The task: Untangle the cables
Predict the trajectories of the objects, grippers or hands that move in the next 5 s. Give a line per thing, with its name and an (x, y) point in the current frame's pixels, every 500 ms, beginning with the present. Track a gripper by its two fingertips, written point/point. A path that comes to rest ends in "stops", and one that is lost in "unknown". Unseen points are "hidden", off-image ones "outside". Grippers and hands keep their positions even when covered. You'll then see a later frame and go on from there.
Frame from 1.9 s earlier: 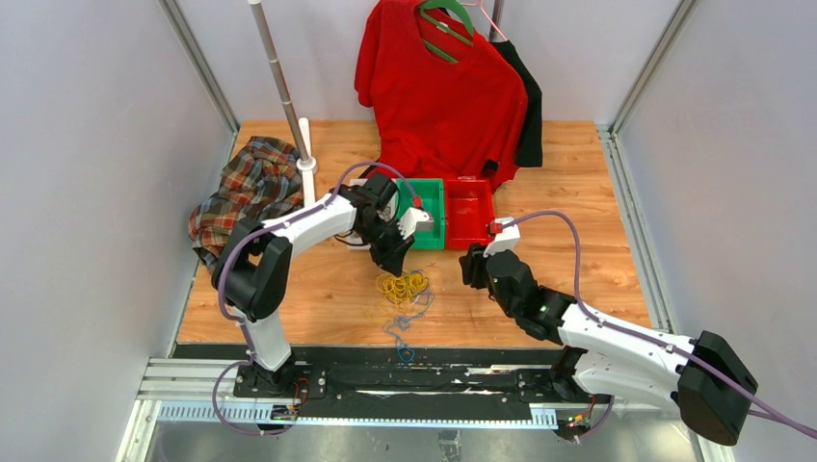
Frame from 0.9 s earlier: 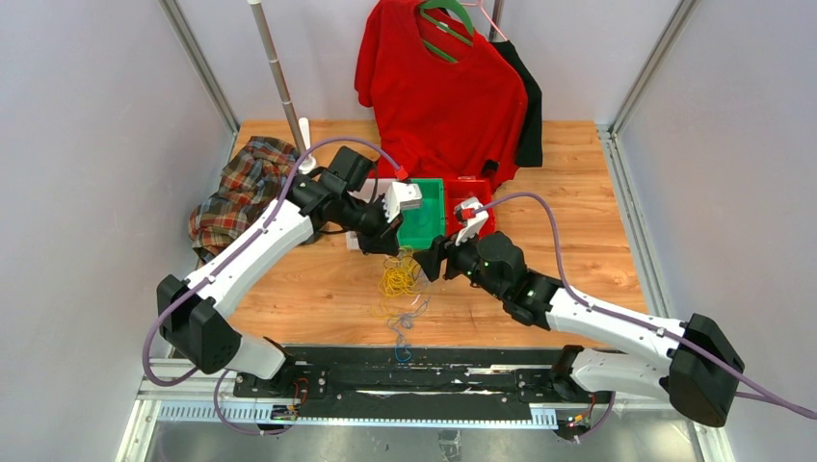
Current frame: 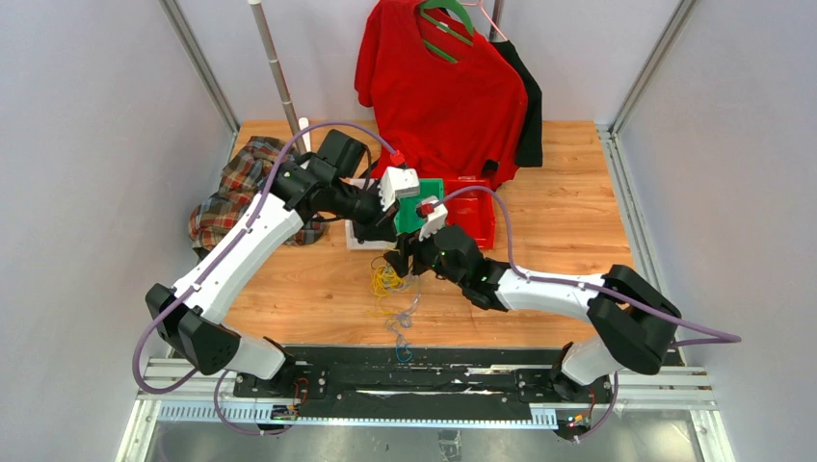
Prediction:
yellow cable: (387, 277) (413, 255) (398, 246) (374, 248) (380, 255) (377, 258) (380, 263) (384, 265) (375, 250) (343, 207) (278, 177)
yellow cable: (387, 282) (413, 273) (400, 258) (373, 260) (381, 264) (377, 268) (382, 274) (388, 281) (385, 284) (393, 292) (404, 292)
tangle of blue, black and yellow cables: (398, 305) (407, 304) (399, 285) (374, 281) (376, 284) (375, 285) (379, 288) (384, 291) (383, 292) (381, 298) (401, 301)
robot's left gripper: (398, 239)/(398, 239) (392, 211)/(392, 211) (368, 148)/(368, 148) (368, 163)/(368, 163) (369, 173)/(369, 173) (370, 173)/(370, 173) (367, 173)/(367, 173) (365, 168)/(365, 168) (352, 146)/(352, 146) (298, 104)/(298, 104) outside
robot's right gripper: (385, 255)/(404, 245) (410, 281)/(427, 274) (435, 291)/(446, 288) (418, 261)/(441, 250) (379, 228)/(401, 210) (364, 234)/(380, 220) (394, 240)/(413, 225) (372, 238)/(391, 218) (372, 263)/(386, 251) (400, 294)/(412, 285) (411, 300)/(425, 292)

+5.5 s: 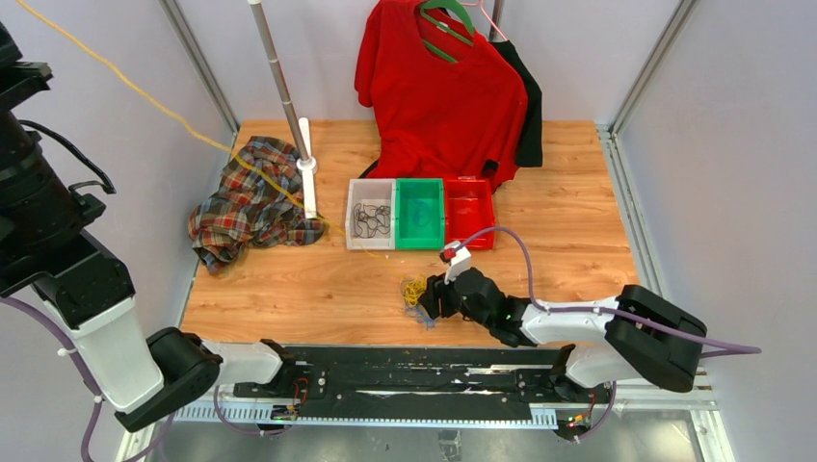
yellow cable: (217, 148) (289, 192) (361, 266) (380, 305) (386, 329) (383, 331) (380, 330) (388, 304) (402, 257) (408, 243) (411, 231)
yellow cable: (414, 291) (418, 294) (417, 297) (418, 298) (421, 300) (426, 300) (430, 299) (420, 297) (401, 292) (413, 286) (415, 276)
tangle of blue, black and yellow cables: (419, 304) (423, 306) (423, 306) (423, 307) (425, 309) (428, 310) (430, 310) (416, 308) (390, 303) (406, 298) (402, 301)
robot's left gripper: outside (241, 68)/(241, 68) (317, 213)/(317, 213) (355, 273)/(356, 298) (386, 299)/(381, 332) (390, 306)/(391, 335) (394, 313)/(395, 328) (386, 286)/(386, 286) (389, 243)/(389, 243) (390, 229)/(390, 229) (392, 203)/(392, 203)
robot's right gripper: (418, 298)/(433, 289) (425, 287)/(442, 278) (419, 289)/(433, 280) (420, 291)/(433, 282) (421, 289)/(433, 281) (433, 280)/(445, 274) (442, 282)/(454, 276) (439, 283)/(457, 271) (404, 281)/(419, 258) (383, 273)/(396, 253) (396, 278)/(404, 269)

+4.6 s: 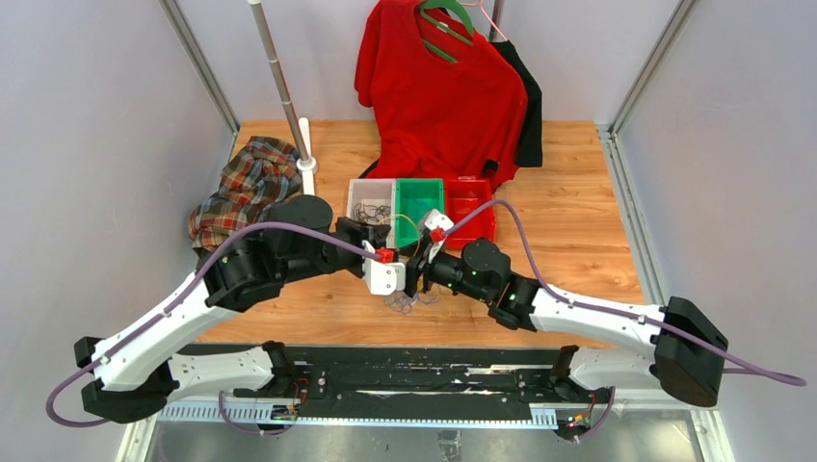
yellow cable: (408, 243) (411, 230) (433, 155) (455, 152) (483, 151) (499, 147) (494, 140) (491, 159) (478, 175) (472, 198) (472, 203)
yellow cable: (415, 286) (415, 275) (416, 299) (433, 287) (454, 272) (465, 268) (456, 285) (460, 289) (466, 283) stops
tangle of blue, black and yellow cables: (408, 297) (401, 301) (405, 302) (423, 294) (446, 283) (461, 282) (461, 297) stops
robot's left gripper: (390, 229)/(390, 229) (393, 197)/(393, 197) (389, 101)/(389, 101) (452, 113)/(452, 113) (493, 106)/(493, 106) (477, 75)/(477, 75) (481, 77)/(481, 77) (480, 94)/(480, 94) (474, 107)/(474, 107) (456, 144)/(456, 144) (461, 165)/(461, 165)
robot's right gripper: (382, 271)/(395, 252) (399, 280)/(407, 271) (417, 297)/(428, 289) (425, 258)/(446, 246) (448, 300)/(462, 294) (471, 260)/(489, 260) (455, 287)/(465, 286) (466, 275)/(489, 273) (495, 257)/(518, 260) (529, 246)/(549, 253) (530, 247)/(549, 254)

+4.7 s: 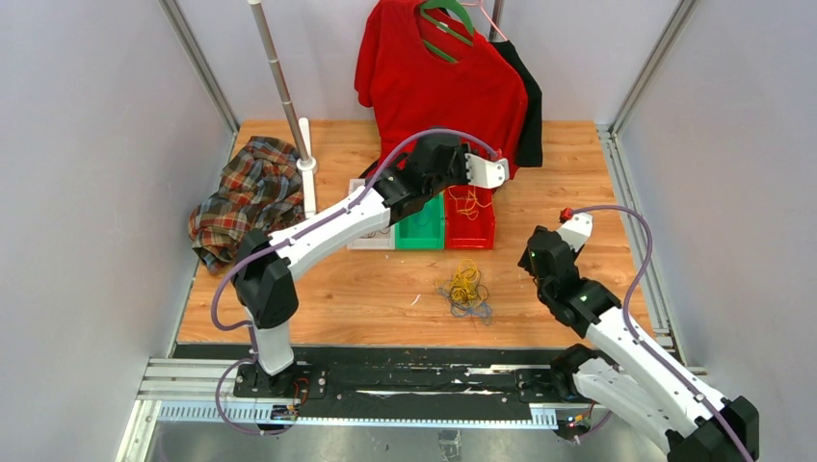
yellow cable: (471, 202) (472, 203) (473, 205) (469, 210) (467, 217) (470, 222) (470, 222) (472, 217) stops
robot's left gripper: (455, 151)/(455, 151) (460, 174)/(460, 174) (438, 177)/(438, 177) (433, 177)/(433, 177) (428, 183)/(428, 183) (472, 189)/(472, 189) (463, 205)/(463, 205) (458, 196)/(461, 221) (435, 193)/(439, 226) (465, 260)/(463, 280) (470, 269)/(469, 274)
robot's right gripper: (532, 247)/(551, 254) (532, 245)/(550, 252) (531, 243)/(548, 250) (530, 242)/(546, 248) (528, 243)/(544, 249) (532, 240)/(547, 247) (536, 241)/(551, 248) (534, 243)/(549, 250) (514, 237)/(527, 242) (524, 256)/(533, 260) (526, 260)/(536, 263)

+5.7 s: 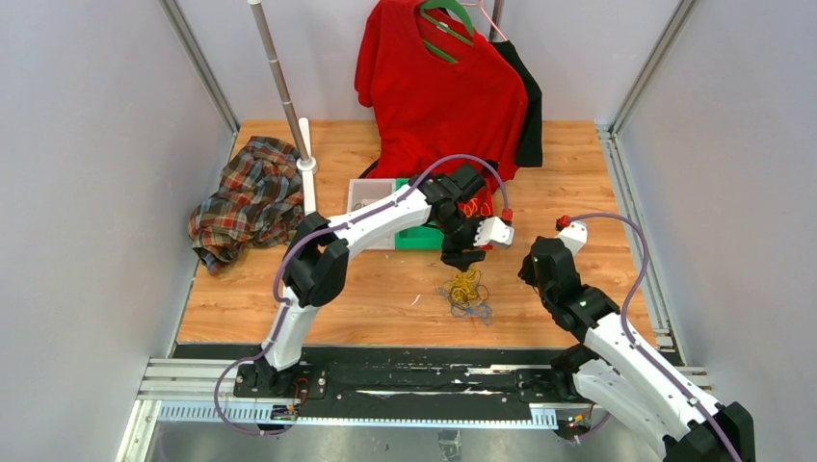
yellow cable: (466, 283) (466, 283) (459, 275) (441, 257) (439, 259) (441, 255) (443, 249) (461, 225) (444, 198) (434, 191) (435, 193)
tangle of blue, black and yellow cables: (466, 300) (466, 300) (460, 291) (445, 269) (440, 269) (438, 272) (437, 277) (437, 296) (433, 273) (430, 268) (431, 278)
robot's left gripper: (473, 252)/(467, 272) (468, 267)/(467, 272) (462, 256)/(462, 256) (449, 241)/(449, 241) (448, 240)/(448, 240) (448, 245)/(448, 245) (453, 233)/(453, 233) (455, 193)/(455, 193) (437, 125)/(437, 125) (435, 142)/(435, 142) (438, 149)/(438, 149)
robot's right gripper: (527, 259)/(536, 262) (528, 259)/(536, 262) (507, 251)/(526, 255) (473, 243)/(496, 238) (455, 248)/(477, 239) (438, 240)/(460, 232) (429, 245)/(446, 240) (445, 273)/(457, 270) (453, 281)/(465, 279) (443, 237)/(467, 225) (407, 232)/(426, 213)

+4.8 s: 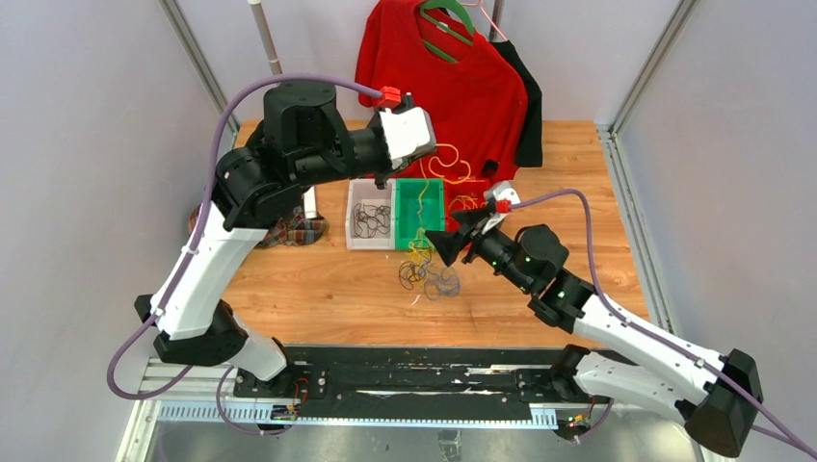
yellow cable: (434, 197) (433, 187) (425, 170) (430, 150) (452, 166) (468, 190) (468, 200) (469, 211) stops
tangle of blue, black and yellow cables: (429, 276) (432, 281) (429, 289) (435, 295) stops
robot's left gripper: (438, 149)/(438, 149) (436, 147)/(436, 147) (415, 107)/(415, 107) (416, 86)/(416, 86) (449, 129)/(449, 129) (481, 151)/(481, 151) (469, 163)/(469, 163) (464, 184)/(464, 184) (464, 211)/(464, 211) (466, 200)/(471, 217) (440, 190)/(448, 225)
robot's right gripper: (426, 232)/(448, 214) (400, 232)/(411, 222) (419, 278)/(427, 273) (427, 285)/(440, 279) (455, 252)/(477, 248) (489, 246)/(510, 249) (499, 248)/(520, 251) (502, 249)/(522, 252) (505, 251)/(524, 254) (509, 247)/(528, 250) (502, 244)/(524, 247)

